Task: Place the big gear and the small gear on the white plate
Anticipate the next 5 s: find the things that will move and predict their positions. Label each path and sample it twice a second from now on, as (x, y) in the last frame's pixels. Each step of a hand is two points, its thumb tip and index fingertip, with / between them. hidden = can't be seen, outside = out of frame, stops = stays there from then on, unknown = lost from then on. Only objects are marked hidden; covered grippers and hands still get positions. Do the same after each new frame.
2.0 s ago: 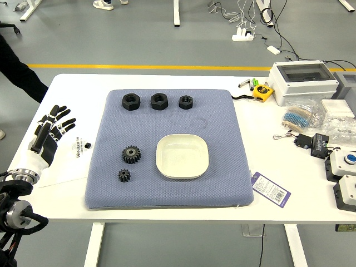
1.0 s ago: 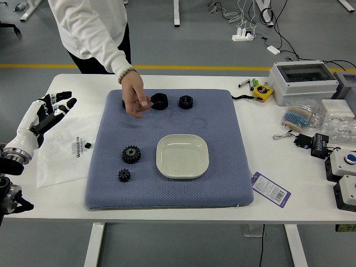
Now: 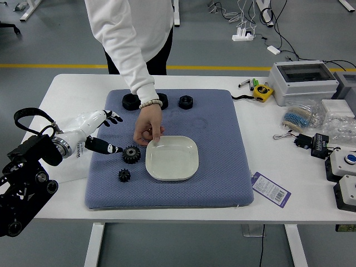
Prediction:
big black gear: (131, 155) (131, 155) (131, 155) (131, 155) (131, 155) (131, 154) (131, 153) (132, 148) (142, 131) (176, 150) (180, 156)
black and white robot hand: (122, 150)/(122, 121) (137, 163)/(142, 136) (138, 163)/(146, 139) (136, 163)/(143, 139) (131, 165)/(137, 142) (130, 166)/(134, 146) (130, 164)/(133, 144) (131, 159)/(135, 139) (140, 142)/(145, 121) (173, 161)/(181, 141) (177, 166)/(184, 146)
human hand with bead bracelet on the left: (157, 141)/(161, 134) (183, 47)/(184, 58) (164, 63)/(160, 67) (137, 53)/(134, 57) (112, 52)/(110, 55) (103, 63)/(101, 67) (101, 67)/(99, 72) (106, 65)/(104, 69) stops

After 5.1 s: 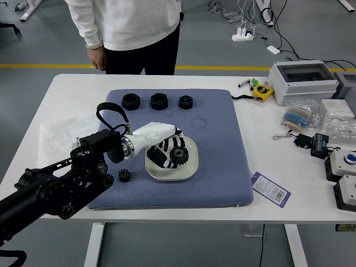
big black gear: (179, 156) (174, 158) stops
black and white robot hand: (176, 166)/(183, 146) (174, 167)/(178, 148) (178, 161)/(179, 142) (161, 158)/(161, 136) (132, 159)/(129, 133) (126, 176)/(127, 145) (132, 183)/(134, 151) (135, 190)/(139, 159) (132, 189)/(137, 163) (128, 188)/(133, 168) (126, 184)/(132, 168)
human hand with bead bracelet on the left: (106, 66)/(104, 71) (106, 66)/(104, 71) (106, 66)/(104, 71) (106, 66)/(104, 71) (106, 67)/(103, 71) (105, 67)/(103, 71) (106, 67)/(103, 71) (107, 66)/(104, 71) (111, 58)/(110, 63) (127, 37)/(125, 41) (131, 35)/(130, 39)

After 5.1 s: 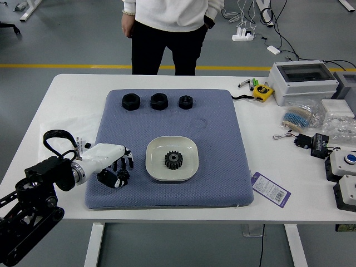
small black gear: (123, 176) (124, 177) (124, 178) (124, 179) (123, 180) (125, 176) (127, 166) (142, 147) (149, 145) (154, 147) (161, 154)
black and white robot hand: (126, 183)/(132, 168) (126, 182)/(132, 167) (128, 182)/(134, 167) (128, 183)/(134, 168) (127, 185)/(133, 169) (128, 181)/(135, 165) (131, 171)/(139, 154) (145, 152)/(155, 133) (152, 150)/(162, 132) (157, 153)/(167, 134) (164, 160)/(174, 142)

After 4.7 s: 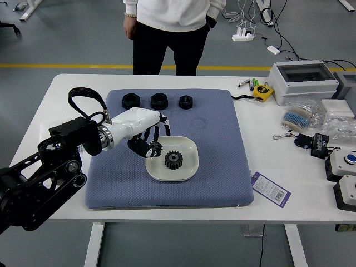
small black gear: (156, 149) (165, 157) (168, 159) (180, 169) (182, 172) stops
black and white robot hand: (159, 154)/(169, 136) (167, 163)/(177, 145) (170, 165)/(180, 148) (173, 170)/(179, 149) (175, 151)/(176, 126) (158, 105)/(145, 86) (115, 88)/(112, 83) (85, 92)/(90, 89) (72, 100)/(76, 97) (62, 105)/(65, 102) (58, 106)/(62, 103)
human hand with bead bracelet on the left: (134, 36)/(132, 40) (134, 37)/(132, 41) (134, 37)/(132, 41) (126, 37)/(125, 41) (90, 33)/(89, 37) (15, 23)/(12, 28) outside outside outside outside outside

